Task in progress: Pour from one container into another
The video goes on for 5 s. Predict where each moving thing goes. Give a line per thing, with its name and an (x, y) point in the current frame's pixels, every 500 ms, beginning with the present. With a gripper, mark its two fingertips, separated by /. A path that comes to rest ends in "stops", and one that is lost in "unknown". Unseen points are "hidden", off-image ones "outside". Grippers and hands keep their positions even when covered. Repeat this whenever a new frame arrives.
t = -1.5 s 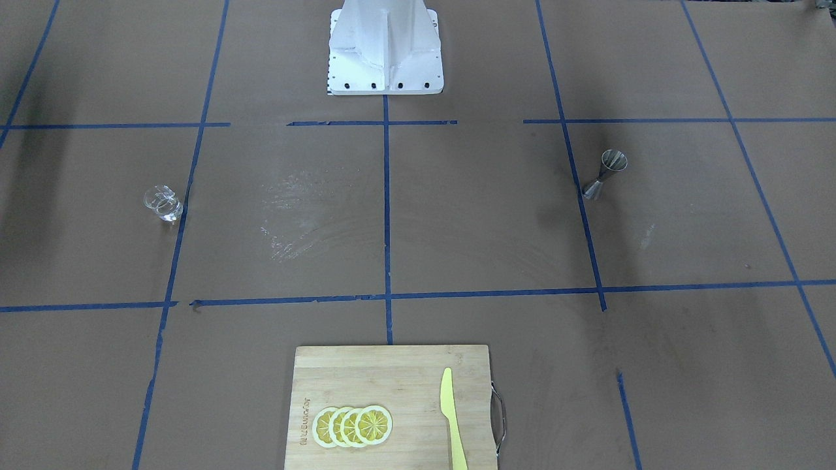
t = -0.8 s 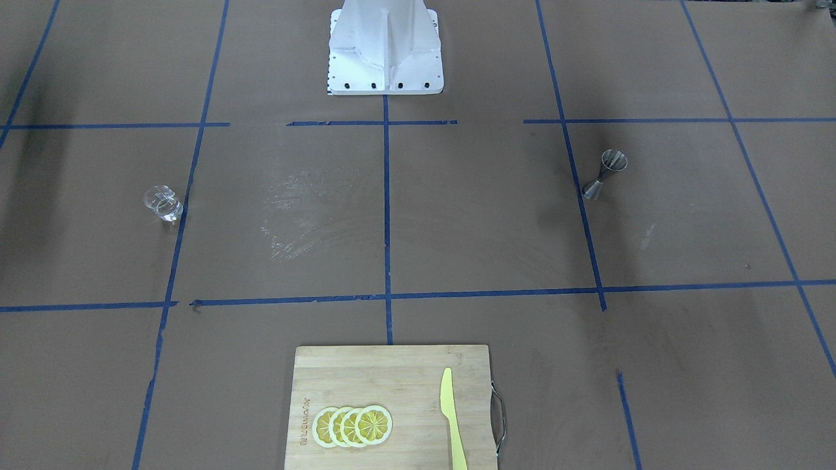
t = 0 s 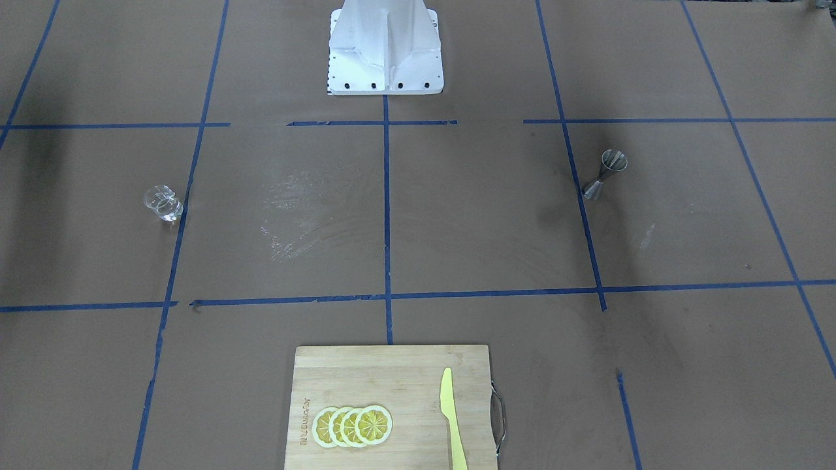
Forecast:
robot's left gripper: outside outside outside/(831, 193) outside/(777, 159) (808, 164)/(746, 149) (729, 164)/(672, 152) (674, 167)/(625, 156) (645, 167)/(600, 157) (646, 169)/(601, 161) (643, 173)/(598, 166) (634, 178)/(590, 171)

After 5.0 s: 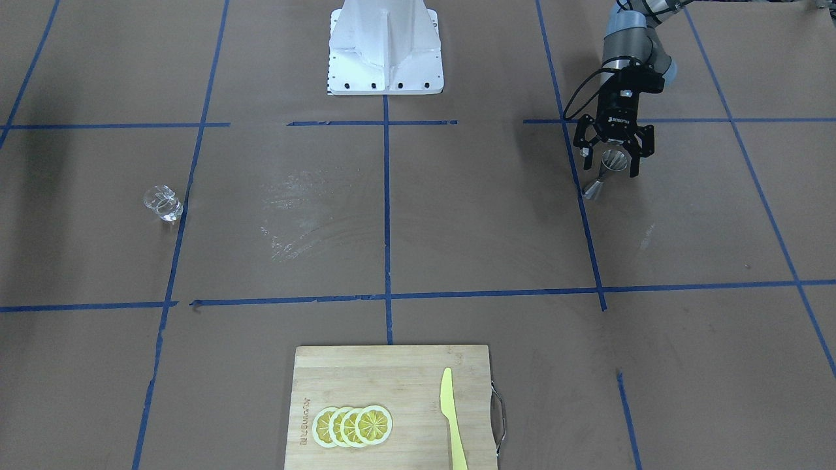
steel jigger: (606, 172) (606, 172) (606, 172) (606, 172) (606, 172) (605, 172) (607, 172) (612, 171) (592, 174) (561, 178) (522, 184)
robot's left gripper: (633, 178)/(589, 171) (623, 181)/(580, 174) (619, 183)/(580, 177) (618, 184)/(580, 178) (616, 186)/(582, 180) (613, 187)/(583, 181) (605, 187)/(595, 185) (611, 187)/(601, 185) (608, 188)/(598, 185) (584, 196)/(575, 191) (514, 204)/(507, 196)

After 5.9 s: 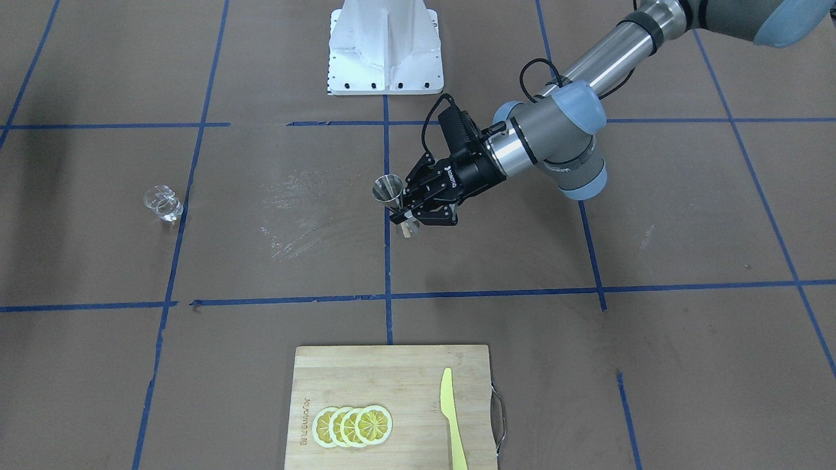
steel jigger: (395, 202) (363, 201) (361, 202) (363, 202) (363, 201) (365, 203) (367, 204) (370, 204) (373, 205) stops
robot's left gripper: (393, 220)/(391, 211) (358, 218)/(356, 209) (359, 220)/(357, 211) (361, 218)/(359, 209) (361, 218)/(359, 208) (362, 219)/(360, 210) (367, 222)/(364, 212) (368, 222)/(365, 212) (372, 222)/(369, 212) stops
robot's right gripper: outside outside outside outside (0, 182)/outside (97, 175)/(44, 179) (143, 178)/(94, 181) (167, 180)/(118, 180) (174, 185)/(125, 186) (188, 200)/(140, 199) (185, 205)/(137, 204)

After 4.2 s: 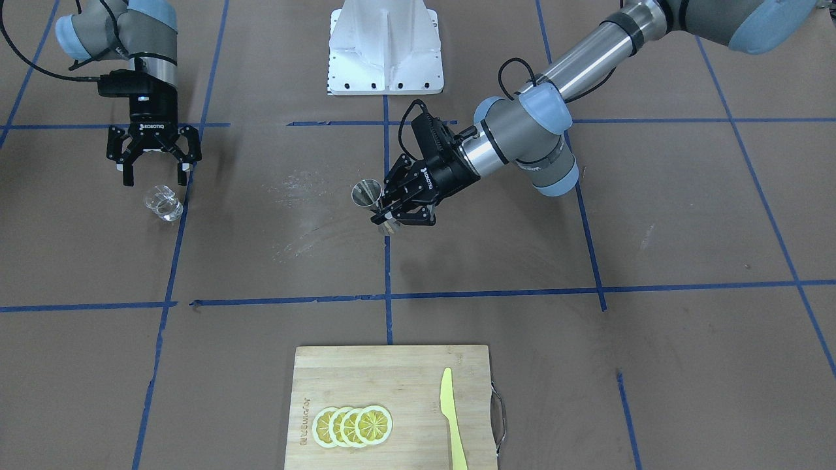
small clear glass cup: (163, 204) (163, 204) (163, 204) (163, 204) (163, 204) (163, 204) (161, 205) (157, 206) (183, 205) (221, 204) (255, 202)
robot's right gripper: (184, 192)/(135, 192) (186, 202)/(138, 201) (186, 207)/(138, 205) (192, 213)/(145, 211) (182, 218)/(154, 217) (178, 219)/(153, 218) (175, 222)/(149, 221) (171, 225)/(143, 223) (187, 215)/(156, 214) (241, 222)/(208, 222) (274, 225)/(239, 224)

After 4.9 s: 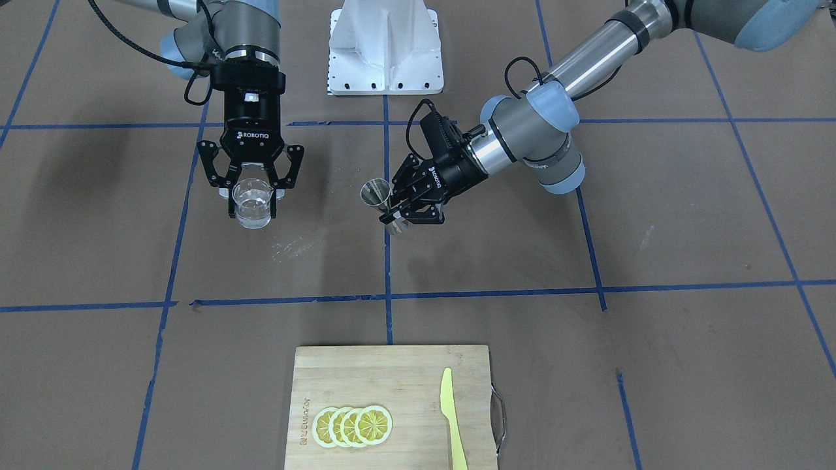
small clear glass cup: (252, 202) (269, 199) (286, 195) (303, 189) (320, 179) (331, 178) (340, 179) (342, 179) stops
robot's right gripper: (270, 224)/(235, 224) (289, 230)/(254, 226) (294, 227)/(261, 222) (320, 209)/(290, 204) (333, 202)/(305, 196) (339, 199)/(312, 193) (351, 202)/(326, 196) (353, 202)/(329, 196) (352, 204)/(330, 196) (355, 204)/(335, 196) (356, 203)/(337, 195)

